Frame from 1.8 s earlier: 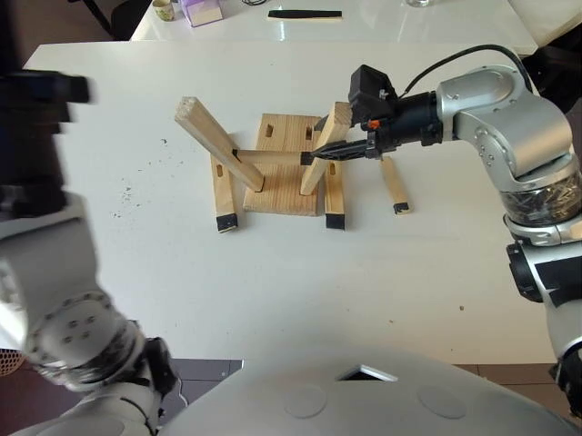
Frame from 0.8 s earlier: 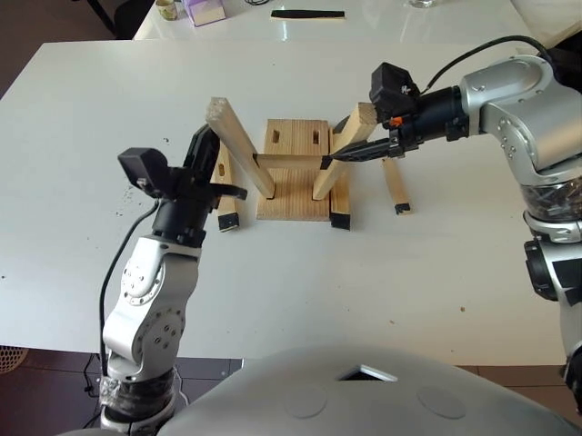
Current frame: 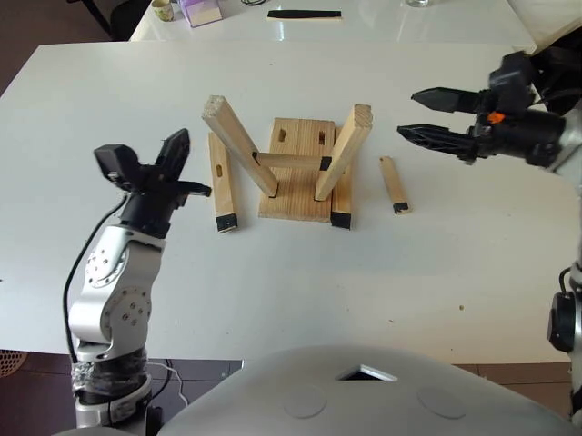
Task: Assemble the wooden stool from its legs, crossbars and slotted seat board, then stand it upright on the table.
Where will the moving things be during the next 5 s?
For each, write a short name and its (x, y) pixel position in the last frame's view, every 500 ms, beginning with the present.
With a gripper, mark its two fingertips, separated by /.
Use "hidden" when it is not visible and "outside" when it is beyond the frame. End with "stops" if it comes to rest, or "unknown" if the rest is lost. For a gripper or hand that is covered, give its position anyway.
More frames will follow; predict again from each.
partly assembled wooden stool: (290, 159) (304, 160) (307, 160) (301, 164) (298, 164) (298, 164) (295, 164) (291, 166) (272, 171) (262, 168) (256, 166)
wooden leg with black tip: (223, 183) (223, 183) (223, 183) (223, 183) (223, 183) (223, 183) (223, 183) (223, 183) (219, 183) (212, 183) (207, 182)
wooden leg with black tip: (342, 179) (349, 177) (351, 177) (353, 176) (354, 176) (354, 176) (354, 176) (355, 177) (354, 178) (358, 181) (358, 182)
left gripper: (185, 128)/(188, 131) (233, 134)/(238, 138) (235, 130)/(241, 134) (220, 128)/(226, 133) outside (251, 34)/(255, 37) outside (273, 213)/(275, 215) (265, 181)/(268, 184) (243, 174)/(246, 177) (237, 193)/(240, 196)
right gripper: (411, 96)/(397, 129) (373, 132)/(368, 136) (376, 129)/(371, 134) (391, 112)/(388, 116) outside (315, 66)/(312, 72) outside (319, 156)/(318, 159) (294, 180)/(293, 184) (313, 168)/(312, 172) (349, 143)/(348, 145)

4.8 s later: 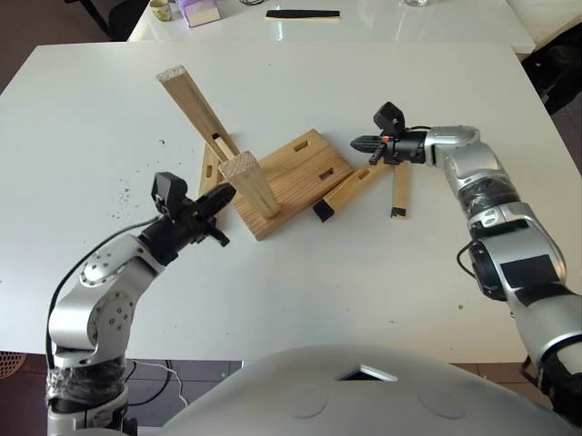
partly assembled wooden stool: (260, 167) (250, 165) (240, 164) (242, 163) (246, 145) (252, 139) (272, 136) (290, 134) (299, 140) stops
wooden leg with black tip: (210, 183) (203, 182) (195, 181) stops
wooden leg with black tip: (358, 182) (359, 183) (359, 184) (360, 184) (360, 184) (360, 184) (367, 189) (371, 196) (367, 205) stops
left gripper: (233, 183)/(236, 187) (243, 207)/(246, 210) (253, 230)/(256, 233) (257, 224)/(260, 227) (256, 203)/(258, 206) (258, 207)/(261, 210) (261, 203)/(263, 205) (262, 199)/(265, 202) (263, 202)/(266, 205) (228, 180)/(232, 183) (199, 162)/(204, 165)
right gripper: (351, 142)/(350, 144) (345, 144)/(344, 146) (339, 146)/(339, 149) (320, 154)/(320, 158) (329, 176)/(329, 180) (347, 147)/(347, 151) (344, 175)/(344, 179) (340, 201)/(340, 205) (341, 209)/(341, 213) (383, 170)/(380, 175) (414, 157)/(407, 163)

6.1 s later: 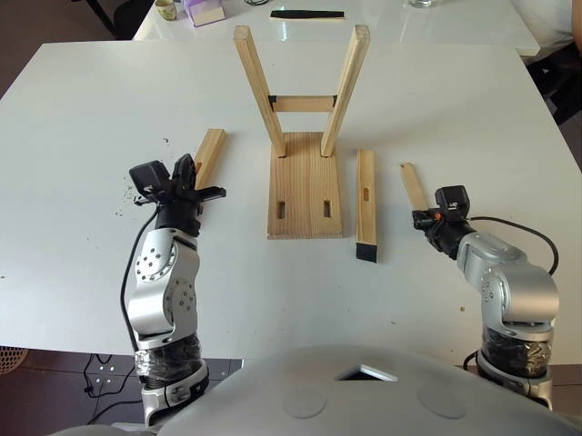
wooden leg with black tip: (195, 179) (195, 179) (195, 179) (195, 179) (195, 179) (195, 179) (195, 179) (191, 177) (202, 177) (225, 179) (230, 180)
short wooden crossbar: (415, 192) (463, 14) (355, 14) (336, 42) (318, 71) (256, 114) (185, 136) (168, 139) (177, 154) (194, 176) (201, 147)
left gripper: (187, 154)/(192, 156) (190, 77)/(195, 80) (250, 0)/(280, 0) (265, 14)/(287, 19) (280, 29)/(295, 38) (241, 74)/(251, 86) (176, 112)/(187, 123) (162, 117)/(174, 128) (173, 133)/(183, 144) (192, 155)/(201, 167) (202, 126)/(210, 140)
right gripper: (427, 211)/(416, 216) (462, 35)/(450, 40) (376, 35)/(372, 59) (367, 59)/(367, 82) (357, 84)/(363, 105) (365, 88)/(367, 109) (376, 72)/(368, 94) (374, 74)/(364, 95) (374, 80)/(363, 100) (372, 85)/(361, 104) (365, 91)/(354, 109)

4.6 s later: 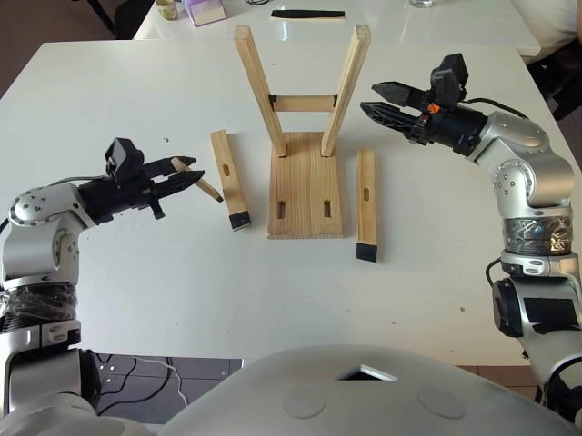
wooden leg with black tip: (230, 180) (230, 180) (230, 180) (230, 180) (232, 180) (236, 180) (236, 183) (236, 196) (239, 203) (241, 209) (243, 214)
short wooden crossbar: (197, 180) (202, 139) (215, 147) (206, 146) (207, 147) (215, 150) (216, 156) (218, 167) (221, 175) (225, 182) (227, 188)
left gripper: (196, 160)/(205, 172) (203, 118)/(211, 132) (217, 127)/(225, 141) (208, 126)/(216, 139) (209, 126)/(217, 140) (216, 128)/(224, 143) (221, 137)/(226, 151) (224, 148)/(227, 162) (206, 154)/(215, 168) (188, 160)/(203, 174) (174, 158)/(196, 169)
right gripper: (372, 86)/(360, 104) (364, 93)/(353, 110) (366, 91)/(355, 108) (366, 94)/(355, 111) (366, 95)/(355, 112) (366, 95)/(355, 112) (366, 101)/(354, 116) (363, 110)/(350, 124) (371, 111)/(358, 124) (378, 112)/(365, 124) (384, 113)/(370, 124)

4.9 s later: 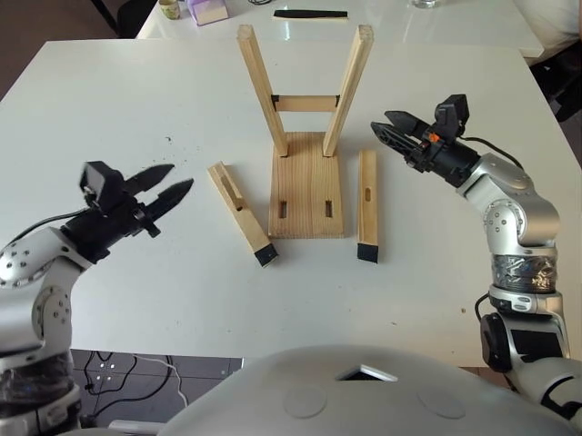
wooden leg with black tip: (243, 214) (242, 214) (242, 214) (242, 214) (242, 214) (244, 214) (253, 210) (253, 210) (246, 205) (114, 11) (274, 27)
short wooden crossbar: (227, 188) (226, 188) (224, 188) (222, 189) (221, 189) (224, 188) (241, 181) (244, 181) (234, 178) hidden hidden
left gripper: (174, 165)/(194, 179) (177, 128)/(205, 130) (179, 91)/(217, 82) (183, 108)/(215, 99) (108, 183)/(140, 175) (208, 225)/(241, 224) (231, 204)/(263, 203) (249, 229)/(271, 228) (232, 223)/(250, 224) (89, 0)/(127, 0) (253, 17)/(287, 25)
right gripper: (385, 113)/(371, 124) (379, 112)/(366, 124) (374, 112)/(360, 123) (370, 113)/(357, 124) (380, 122)/(367, 132) (378, 127)/(365, 137) (374, 128)/(361, 138) (373, 132)/(360, 141) (395, 124)/(378, 129) outside outside

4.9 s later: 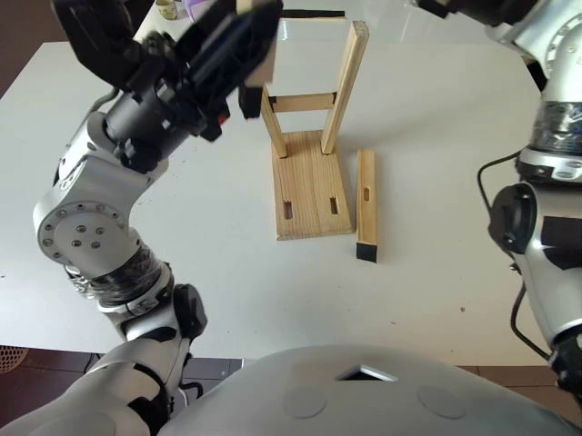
partly assembled wooden stool: (306, 141) (306, 141) (306, 141) (306, 141) (306, 141) (306, 141) (306, 141) (304, 134) (305, 130) (297, 120) (298, 117)
wooden leg with black tip: (261, 18) (328, 62) (348, 72) (356, 78) (364, 106) (372, 133) (377, 153) (371, 143) (361, 149) (346, 145) (344, 141)
short wooden crossbar: hidden (227, 15) (237, 19) (252, 33) (278, 82) (304, 130) (319, 163) (315, 151) (307, 159) (294, 154) (292, 148)
left gripper: (244, 0)/(280, 2) (289, 86)/(313, 116) (303, 106)/(324, 141) (299, 113)/(319, 144) (258, 135)/(278, 152) (217, 156)/(237, 160) (196, 173)/(216, 167) (199, 173)/(219, 167) (209, 176)/(228, 171) (224, 177)/(243, 173) (226, 179)/(246, 174)
right gripper: outside outside outside (410, 8)/(416, 10) (389, 49)/(395, 60) (369, 91)/(374, 110) (356, 119)/(362, 143) (352, 110)/(356, 133) (341, 121)/(345, 146) (326, 123)/(327, 148) (325, 119)/(325, 144)

